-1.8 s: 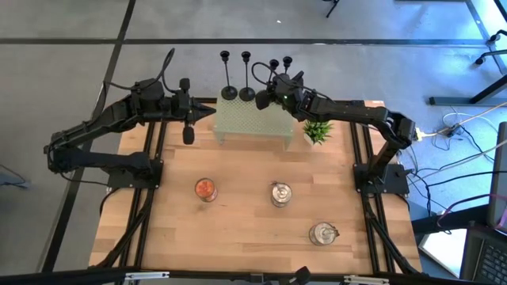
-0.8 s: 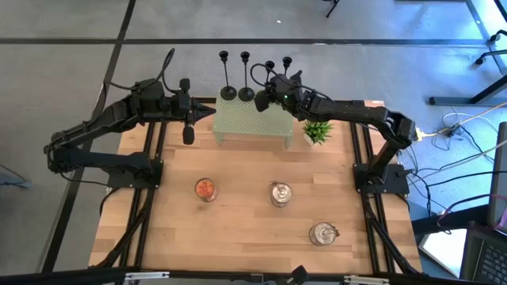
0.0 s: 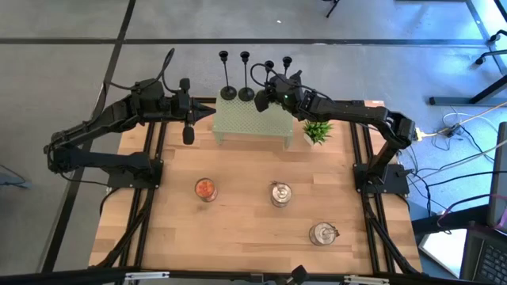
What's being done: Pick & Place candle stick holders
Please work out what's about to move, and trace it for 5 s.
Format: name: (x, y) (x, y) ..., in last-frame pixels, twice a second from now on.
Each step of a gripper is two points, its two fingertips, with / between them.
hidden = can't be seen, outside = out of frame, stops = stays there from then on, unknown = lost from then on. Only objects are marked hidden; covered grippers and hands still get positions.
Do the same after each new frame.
robot's left gripper: (216, 111)/(216, 111) (216, 111)/(216, 111) (216, 111)/(216, 111) (216, 111)/(216, 111) (216, 111)/(216, 111) (216, 111)/(216, 111) (216, 111)/(216, 111) (216, 111)/(216, 111) (216, 111)/(216, 111) (215, 114)/(215, 114) (202, 138)/(202, 138)
robot's right gripper: (265, 83)/(266, 82) (265, 82)/(266, 82) (266, 82)/(268, 81) (266, 83)/(267, 82) (264, 84)/(268, 82) (261, 88)/(265, 85) (257, 114)/(260, 111) (279, 144)/(282, 140) (289, 176)/(291, 171) (290, 186)/(293, 182) (289, 186)/(291, 182)

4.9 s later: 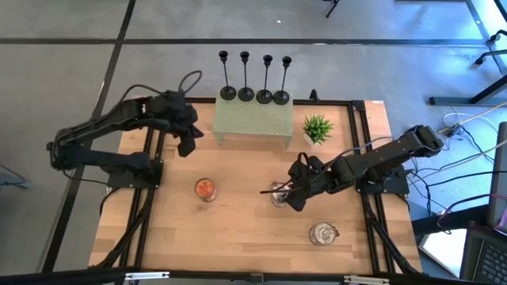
orange candle in glass: (206, 190) (206, 190) (206, 190) (206, 190) (206, 190) (205, 187) (204, 187) (204, 188) (204, 190) (208, 179) (215, 150)
robot's left gripper: (203, 135)/(203, 136) (199, 153)/(200, 153) (198, 168)/(198, 168) (199, 180)/(199, 181) (203, 179)/(202, 184) (202, 170)/(201, 175) (203, 173)/(202, 178) (200, 175)/(199, 180) (205, 181)/(205, 181) (212, 165)/(212, 166) (217, 124)/(217, 124)

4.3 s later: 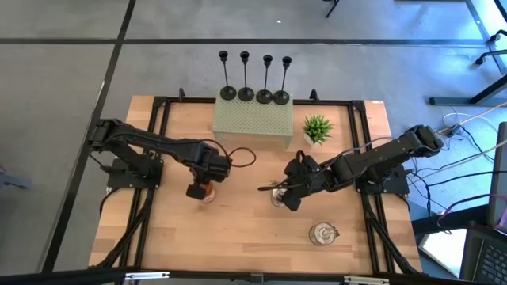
orange candle in glass: (204, 191) (212, 162) (220, 133) (224, 116) stops
clear glass candle jar: (280, 195) (280, 195) (280, 195) (280, 195) (280, 195) (280, 195) (280, 195) (280, 195) (280, 195) (276, 189) (268, 176)
robot's left gripper: (207, 179)/(206, 179) (218, 142)/(218, 142) (213, 106)/(213, 106) (217, 106)/(217, 106) (216, 104)/(217, 107) (217, 98)/(219, 102) (210, 104)/(212, 107) (218, 135)/(219, 139) (224, 153)/(224, 156) stops

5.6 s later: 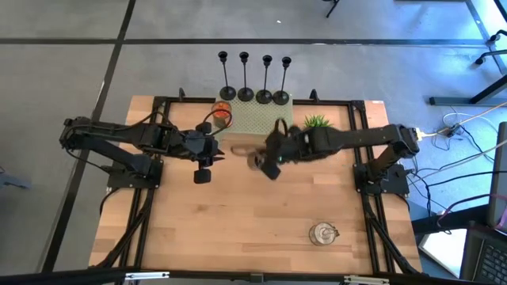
clear glass candle jar: (258, 159) (254, 134) (253, 120) (252, 116) (252, 116) (253, 118) (255, 121) (257, 123) (257, 121) stops
robot's right gripper: (270, 153)/(270, 153) (266, 118)/(266, 118) (265, 110)/(265, 110) (263, 107)/(263, 107) (262, 107)/(262, 107) (263, 108)/(263, 108) (263, 108)/(264, 107) (261, 106)/(262, 105) (269, 129)/(269, 129) (260, 140)/(261, 140) (260, 127)/(260, 127)

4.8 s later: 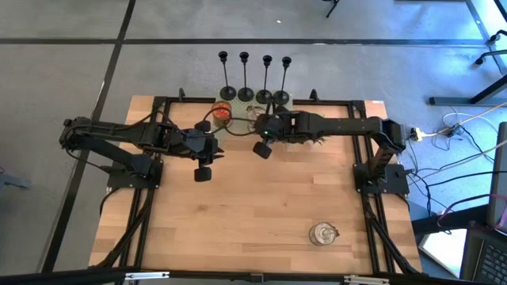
robot's right gripper: (261, 131)/(261, 131) (259, 123)/(259, 123) (268, 135)/(268, 134) (275, 157)/(275, 157) (288, 178)/(289, 178) (298, 201)/(298, 200) (300, 203)/(301, 201) (318, 215)/(322, 210) (322, 225)/(324, 219) (336, 231)/(337, 224) (331, 227)/(332, 221)

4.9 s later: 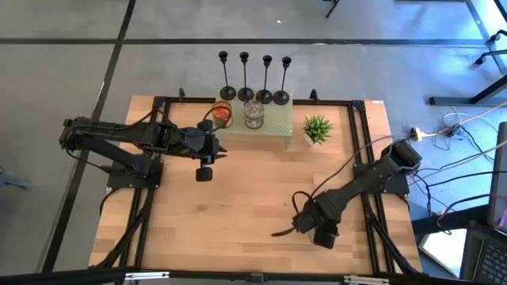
clear glass candle jar: (323, 234) (323, 234) (322, 233) (309, 234) (297, 234) (284, 216) (278, 193) (279, 161) (280, 139) (280, 132) (280, 125)
robot's right gripper: (332, 229)/(334, 222) (321, 225)/(322, 218) (322, 225)/(323, 219) (319, 226)/(320, 223) (302, 221)/(302, 221) (287, 206)/(287, 206) (280, 187)/(281, 186) (285, 152)/(286, 152) (286, 131)/(286, 131) (285, 115)/(285, 115) (287, 107)/(287, 107)

